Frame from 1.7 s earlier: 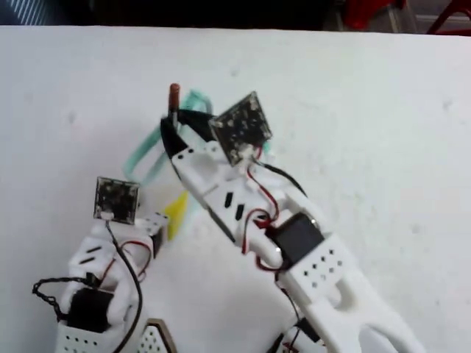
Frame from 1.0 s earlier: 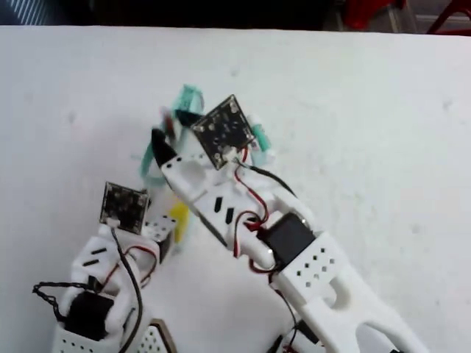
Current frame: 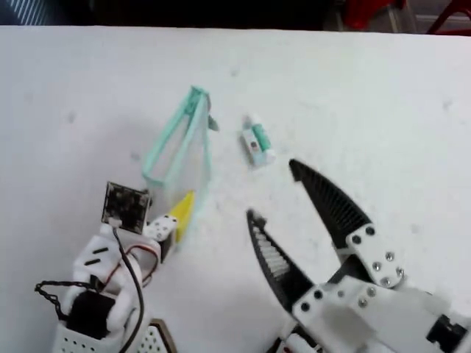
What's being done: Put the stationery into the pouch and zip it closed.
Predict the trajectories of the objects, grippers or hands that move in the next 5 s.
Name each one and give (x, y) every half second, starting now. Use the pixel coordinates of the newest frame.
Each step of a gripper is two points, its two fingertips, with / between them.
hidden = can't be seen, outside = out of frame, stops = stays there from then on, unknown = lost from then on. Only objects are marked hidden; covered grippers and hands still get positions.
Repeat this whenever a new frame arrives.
right gripper: (250, 211)/(291, 161) (259, 222)/(299, 171) (263, 215)/(302, 167) (258, 180)/(298, 143) (253, 146)/(295, 118) (259, 131)/(297, 117) (258, 135)/(290, 126) (254, 140)/(281, 131) (251, 143)/(277, 135) (250, 143)/(274, 136) (255, 143)/(277, 136)

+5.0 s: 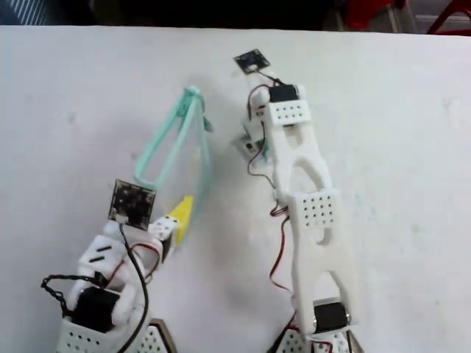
mesh pouch with teal zipper: (176, 162) (176, 162) (176, 162) (176, 162) (176, 162) (176, 162) (176, 162) (176, 162) (176, 162) (176, 162) (188, 164)
green and white glue stick: (265, 140) (265, 141) (265, 143) (266, 144) (275, 105) (284, 67) (294, 28) (284, 71) (296, 110) (296, 122) (239, 118)
left gripper: (183, 190)/(193, 195) (183, 190)/(193, 195) (183, 190)/(193, 195) (183, 190)/(193, 195) (182, 190)/(192, 195) (182, 190)/(192, 194) (181, 190)/(191, 194) (181, 190)/(191, 194) (181, 190)/(191, 194) (181, 190)/(192, 194) (194, 195)/(204, 201)
right gripper: (255, 143)/(277, 136) (257, 142)/(275, 137) (258, 142)/(273, 137) (260, 141)/(272, 138) (266, 104)/(282, 100) (273, 68)/(292, 63) (279, 31)/(302, 26) (266, 71)/(298, 56) (276, 108)/(308, 90) (276, 115)/(311, 101) (219, 111)/(252, 96)

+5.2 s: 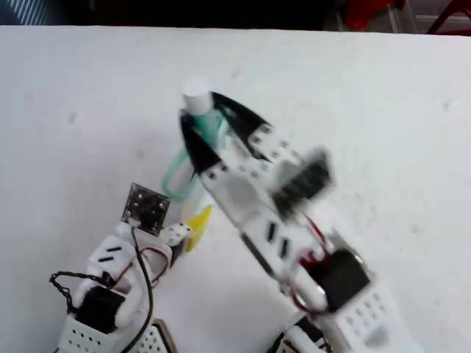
mesh pouch with teal zipper: (196, 166) (194, 166) (193, 165) (195, 166) (193, 165) (187, 164) (173, 162) (163, 160) stops
green and white glue stick: (202, 116) (181, 121) (189, 133) (200, 145) hidden hidden hidden hidden hidden hidden hidden
left gripper: (202, 199)/(212, 205) (201, 200)/(210, 205) (198, 201)/(207, 206) (195, 201)/(205, 207) (193, 197)/(203, 203) (187, 192)/(197, 197) (175, 187)/(186, 191) (167, 184)/(178, 188) stops
right gripper: (183, 112)/(213, 93) (166, 120)/(190, 103) (171, 129)/(198, 113) (178, 137)/(212, 115) (246, 92)/(290, 79) (297, 65)/(343, 63) (257, 107)/(295, 101) (236, 135)/(266, 127) (233, 146)/(257, 138) (248, 140)/(263, 135) (261, 99)/(275, 95)

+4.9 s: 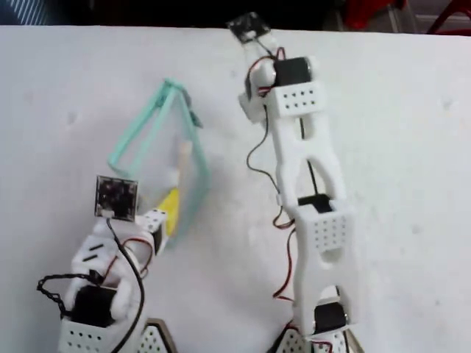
mesh pouch with teal zipper: (163, 160) (163, 160) (163, 160) (160, 158) (164, 159) (173, 161) (183, 163) (185, 164) (187, 165) stops
light blue eraser: hidden hidden (256, 54) (299, 150) (331, 189) (299, 150) (203, 120) (173, 129) (173, 134) stops
left gripper: (168, 184)/(179, 188) (167, 184)/(178, 188) (167, 184)/(178, 188) (166, 182)/(177, 186) (170, 184)/(181, 188) (180, 187)/(191, 191) (193, 198)/(202, 204) (195, 202)/(205, 208) stops
right gripper: (259, 107)/(272, 102) (268, 71)/(284, 65) (241, 58)/(263, 44) (280, 145)/(307, 126) (314, 190)/(346, 171) (282, 152)/(315, 138) (189, 119)/(215, 106) (161, 129)/(181, 116) (164, 135)/(181, 121) (169, 138)/(184, 122) (144, 87)/(158, 74)

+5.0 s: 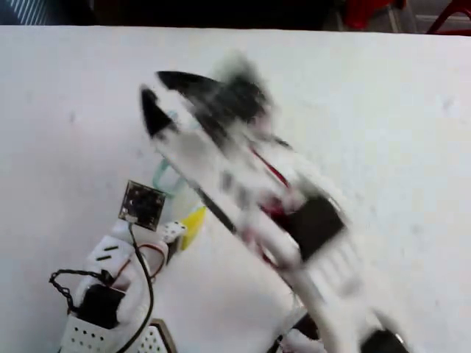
light blue eraser: (175, 135) (175, 135) (175, 135) (175, 135) (175, 135) (175, 135) (173, 135) (178, 131) (174, 140) (176, 151) hidden
right gripper: (144, 87)/(158, 74) (157, 93)/(172, 84) (166, 98)/(181, 90) (164, 110)/(178, 101) (161, 128)/(178, 117) (158, 128)/(180, 115) (155, 131)/(176, 118) (159, 129)/(182, 111) (151, 138)/(170, 118) (155, 146)/(169, 127) (177, 130)/(200, 110)

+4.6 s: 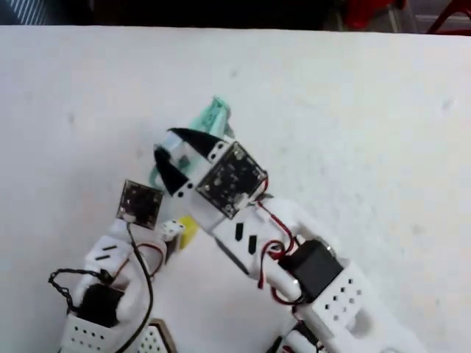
mesh pouch with teal zipper: (188, 165) (187, 165) (185, 164) (185, 164) (185, 164) (184, 165) (194, 153) (210, 131) hidden hidden hidden
left gripper: (193, 201)/(202, 207) (193, 200)/(203, 206) (194, 198)/(204, 204) (194, 198)/(204, 204) (194, 198)/(204, 204) (195, 198)/(204, 204) (179, 195)/(204, 205) (152, 190)/(202, 206) (153, 189)/(200, 202) (155, 187)/(196, 196) (169, 188)/(209, 207)
right gripper: (157, 147)/(169, 129) (182, 126)/(208, 105) (206, 104)/(247, 81) (182, 125)/(228, 102) (162, 149)/(205, 133) (168, 158)/(193, 148) (184, 147)/(197, 140) (208, 124)/(217, 118) (226, 127)/(232, 120) (241, 140)/(246, 132) (230, 150)/(234, 143)

